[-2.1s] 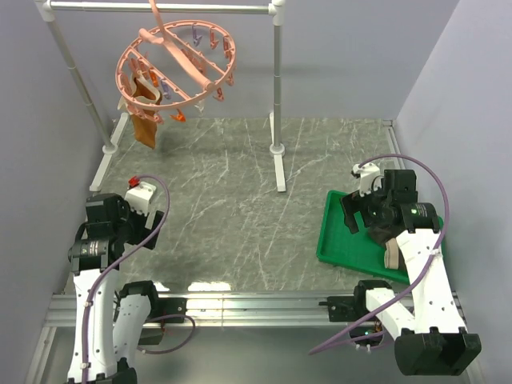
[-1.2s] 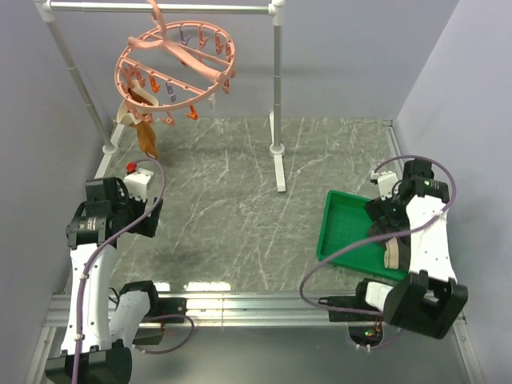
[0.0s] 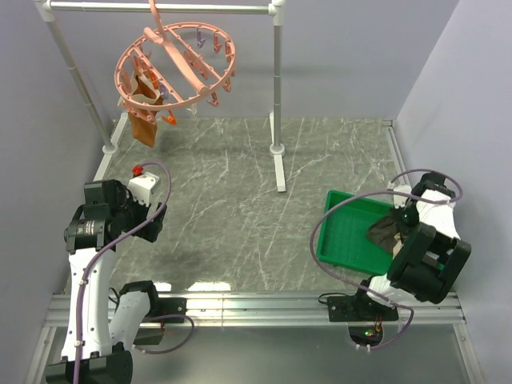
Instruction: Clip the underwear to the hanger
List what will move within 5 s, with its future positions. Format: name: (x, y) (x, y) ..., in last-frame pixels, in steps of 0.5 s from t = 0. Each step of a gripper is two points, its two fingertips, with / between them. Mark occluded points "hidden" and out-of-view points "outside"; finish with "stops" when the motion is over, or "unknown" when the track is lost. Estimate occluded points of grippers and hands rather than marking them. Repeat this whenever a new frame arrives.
dark grey underwear with beige waistband: (394, 238) (406, 210) (399, 220) (391, 228) (401, 189) (312, 179) (261, 204) (241, 220) (244, 223) stops
orange underwear with cream waistband: (142, 109) (138, 108) (145, 103) (145, 100) (148, 97) (152, 96) (158, 95) (157, 95) (150, 97) (148, 98) (146, 99)
robot's left gripper: (135, 213)/(161, 226) (137, 213)/(164, 226) (139, 213)/(165, 226) (140, 213)/(166, 226) (144, 206)/(169, 220) (151, 196)/(175, 213) (156, 202)/(176, 226) (167, 219)/(177, 246) (198, 228)/(200, 254) (214, 238)/(205, 259) (218, 237)/(218, 237)
robot's right gripper: (404, 241)/(404, 241) (424, 213)/(424, 213) (413, 229)/(413, 229) (411, 247)/(411, 247) (401, 170)/(401, 170) (318, 156)/(318, 156) (256, 180)/(256, 180) (272, 244)/(275, 237) (283, 239)/(289, 231) (283, 251)/(290, 245) (284, 240)/(290, 236)

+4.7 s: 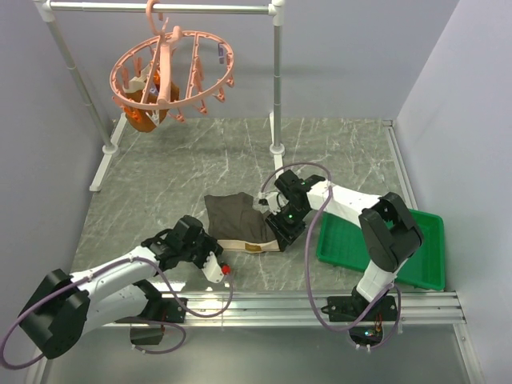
dark grey underwear with beige waistband: (244, 224) (246, 225) (235, 226) (224, 226) (223, 226) (217, 222) (218, 218) (216, 185) (219, 208) (221, 201) (231, 184)
orange underwear with cream waistband: (147, 98) (145, 100) (145, 102) (145, 103) (141, 106) (140, 108) (139, 110) (138, 111) (137, 113) stops
robot's left gripper: (216, 240)/(211, 249) (230, 208)/(230, 208) (221, 196)/(221, 196) (201, 200)/(201, 200) (198, 203)/(198, 203) (195, 201)/(195, 201) (190, 201)/(190, 201) (181, 166)/(181, 166) (177, 231)/(177, 231) (179, 181)/(179, 181) (178, 221)/(180, 234)
robot's right gripper: (281, 250)/(287, 244) (289, 223)/(296, 218) (286, 220)/(294, 210) (278, 259)/(282, 246) (262, 266)/(266, 252) (251, 256)/(255, 247) (264, 233)/(264, 233) (278, 165)/(278, 165) (280, 229)/(280, 229) (277, 154)/(277, 154) (273, 219)/(273, 219)

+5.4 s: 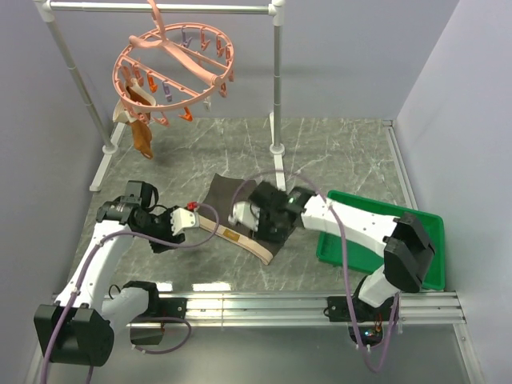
dark grey underwear with beige waistband: (250, 218) (250, 218) (247, 223) (244, 227) (237, 227) (225, 226) (225, 226) (224, 226) (216, 217) (212, 213) (212, 213)
robot's left gripper: (175, 232)/(177, 247) (193, 222)/(200, 233) (202, 214)/(211, 219) (196, 203)/(208, 209) (175, 198)/(188, 204) (149, 190)/(163, 189) (153, 198)/(166, 197) (148, 194)/(161, 190) (136, 190)/(150, 186) (149, 209)/(159, 200) (154, 224)/(163, 213)
robot's right gripper: (272, 244)/(273, 233) (283, 235)/(284, 231) (268, 266)/(269, 262) (258, 248)/(260, 240) (268, 263)/(269, 257) (197, 249)/(202, 238) (223, 200)/(228, 191) (221, 260)/(221, 250) (181, 232)/(187, 220) (201, 192)/(210, 180) (241, 205)/(249, 197)

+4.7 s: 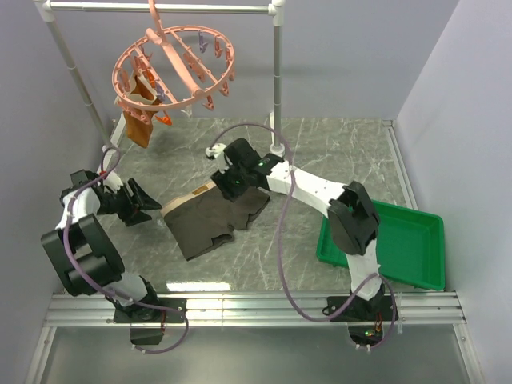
dark grey underwear with beige waistband: (212, 213) (212, 214) (210, 220) (210, 224) (210, 226) (210, 226) (211, 226) (208, 224) stops
robot's left gripper: (151, 217)/(161, 206) (159, 222)/(167, 213) (161, 209)/(163, 208) (157, 206)/(163, 202) (158, 207)/(166, 203) (162, 206)/(169, 202) (165, 203)/(165, 203) (159, 196)/(159, 196) (156, 195)/(166, 191) (136, 167)/(161, 172) (130, 165)/(157, 169)
robot's right gripper: (225, 197)/(234, 187) (243, 211)/(251, 202) (245, 226)/(252, 218) (241, 235)/(248, 228) (248, 200)/(257, 195) (243, 199)/(252, 194) (250, 199)/(250, 199) (248, 195)/(248, 195) (242, 198)/(254, 193) (255, 164)/(269, 156) (260, 156)/(281, 137)

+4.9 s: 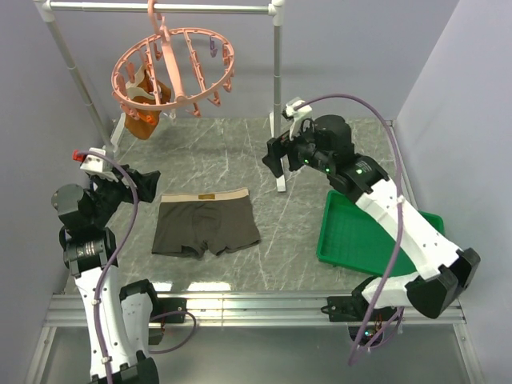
orange underwear with cream waistband: (145, 102) (145, 102) (145, 102) (145, 102) (145, 101) (146, 103) (138, 117) (142, 121) (131, 122) stops
robot's left gripper: (129, 166)/(157, 171) (138, 150)/(160, 157) (141, 138)/(156, 143) (141, 126)/(157, 133) (150, 116)/(161, 123) (164, 118)/(168, 121) (178, 124)/(181, 127) (182, 128)/(185, 130) stops
robot's right gripper: (263, 159)/(285, 142) (237, 140)/(253, 118) (209, 139)/(220, 122) (193, 138)/(204, 114) (189, 136)/(199, 112) (188, 126)/(198, 108) (189, 119)/(201, 105) (177, 125)/(193, 113) (172, 124)/(189, 120) (172, 123)/(188, 120) (179, 118)/(179, 118)

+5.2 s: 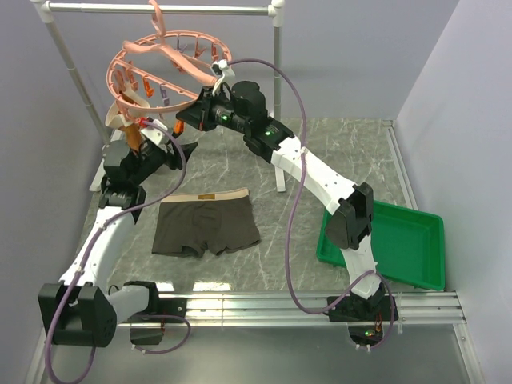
dark grey underwear with beige waistband: (206, 223) (206, 223) (206, 223) (206, 223) (206, 221) (208, 219) (215, 221) (219, 230) (213, 217) (199, 197) (197, 193)
pink round clip hanger: (169, 71) (171, 71) (172, 70) (172, 70) (173, 69) (173, 69) (173, 68) (175, 67) (179, 68) stops
orange underwear with cream waistband: (129, 123) (132, 122) (135, 120) (136, 118) stops
robot's left gripper: (182, 131)/(196, 142) (151, 163)/(169, 171) (148, 204)/(169, 201) (158, 211)/(180, 205) (162, 200)/(184, 195) (170, 196)/(191, 194) (190, 196)/(190, 196) (190, 203)/(190, 203) (193, 189)/(193, 189) (187, 166)/(187, 166) (184, 159)/(184, 159)
robot's right gripper: (178, 116)/(178, 116) (180, 113)/(181, 113) (179, 114)/(181, 113) (180, 114)/(182, 113) (181, 115)/(182, 114) (181, 116)/(183, 115) (183, 116)/(184, 115) (186, 114)/(188, 114) (191, 118)/(192, 117) stops

